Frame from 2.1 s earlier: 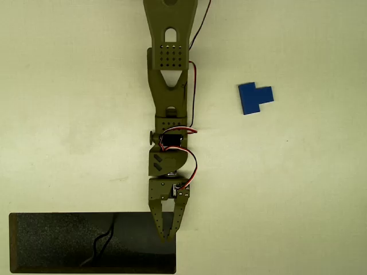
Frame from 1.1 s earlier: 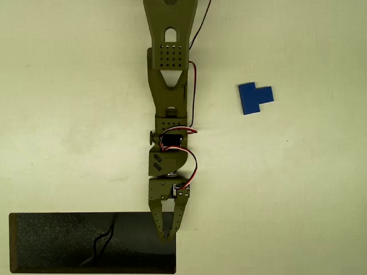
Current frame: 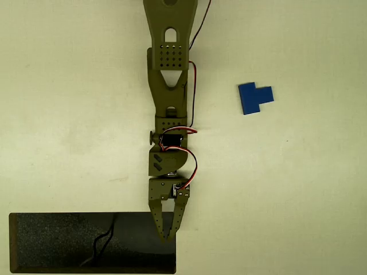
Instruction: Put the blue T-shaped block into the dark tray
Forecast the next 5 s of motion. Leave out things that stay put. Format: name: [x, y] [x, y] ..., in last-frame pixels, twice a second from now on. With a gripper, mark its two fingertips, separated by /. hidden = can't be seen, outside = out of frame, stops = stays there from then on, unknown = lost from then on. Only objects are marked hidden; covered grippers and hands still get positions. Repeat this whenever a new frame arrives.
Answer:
blue T-shaped block: [255, 97] [255, 97] [255, 97] [255, 97] [255, 97] [255, 97] [255, 97] [255, 97] [245, 113] [207, 173] [186, 206]
olive green gripper: [163, 241]/[169, 240] [163, 241]/[169, 240] [163, 241]/[169, 240] [163, 241]/[169, 240] [163, 241]/[169, 241] [252, 149]/[257, 150] [263, 89]/[267, 90] [260, 79]/[264, 79] [248, 101]/[252, 101] [204, 162]/[208, 161] [177, 206]/[182, 205]

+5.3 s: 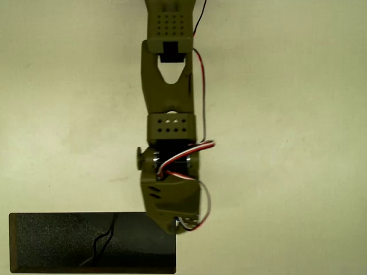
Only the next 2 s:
olive green gripper: [174, 219]/[179, 218] [194, 202]/[198, 201] [170, 203]/[175, 203] [151, 232]/[155, 232] [165, 248]/[170, 247]

